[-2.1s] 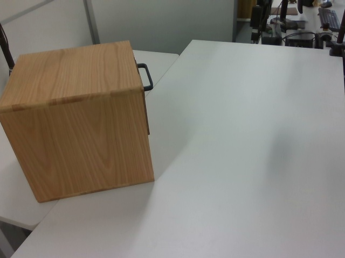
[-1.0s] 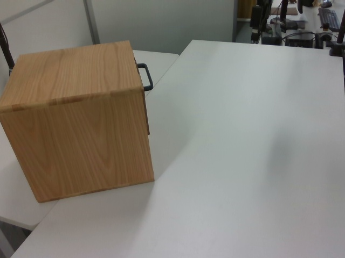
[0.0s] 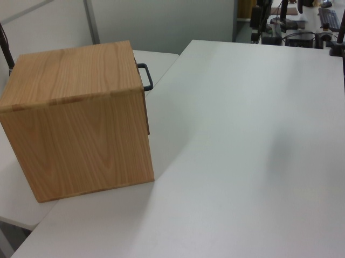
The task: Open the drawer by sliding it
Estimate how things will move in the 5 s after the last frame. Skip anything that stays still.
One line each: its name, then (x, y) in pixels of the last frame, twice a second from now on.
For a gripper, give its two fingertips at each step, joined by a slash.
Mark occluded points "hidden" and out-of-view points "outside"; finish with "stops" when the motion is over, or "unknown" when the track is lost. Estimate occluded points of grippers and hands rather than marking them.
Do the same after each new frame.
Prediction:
gripper: (261, 32)/(254, 41) (261, 32)/(254, 41) (261, 33)/(254, 41) (243, 38)/(226, 40) (206, 55)/(183, 46) (178, 73)/(158, 60) (161, 78)/(144, 66) (154, 81)/(145, 74) (153, 78)/(147, 74) (165, 76)/(159, 72) (172, 75)/(165, 71)

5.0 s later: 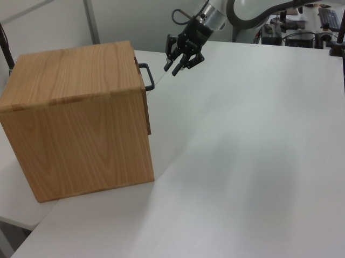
wooden drawer with black handle: (107, 92) (107, 92) (107, 92) (107, 92) (108, 92) (112, 92) (127, 90) (149, 87) (161, 85) (168, 84) (170, 83)
gripper: (172, 75)/(165, 71) (172, 79)/(160, 73) (163, 75)/(152, 68) (155, 79)/(144, 72) (150, 77)/(146, 75) (152, 77)/(149, 75) (168, 75)/(164, 73) (191, 72)/(187, 71) (203, 71)/(199, 70) (210, 70)/(206, 69) (227, 66)/(207, 64)

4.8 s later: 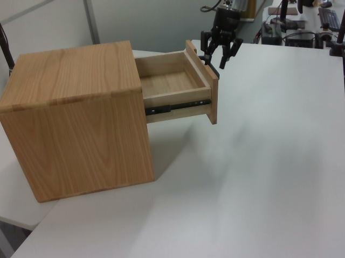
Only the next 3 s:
gripper: (220, 69)/(208, 67) (232, 56)/(209, 52) (253, 29)/(231, 28) (257, 27)/(244, 34) (260, 22)/(252, 32) (264, 20)/(255, 30) (264, 21)/(255, 30)

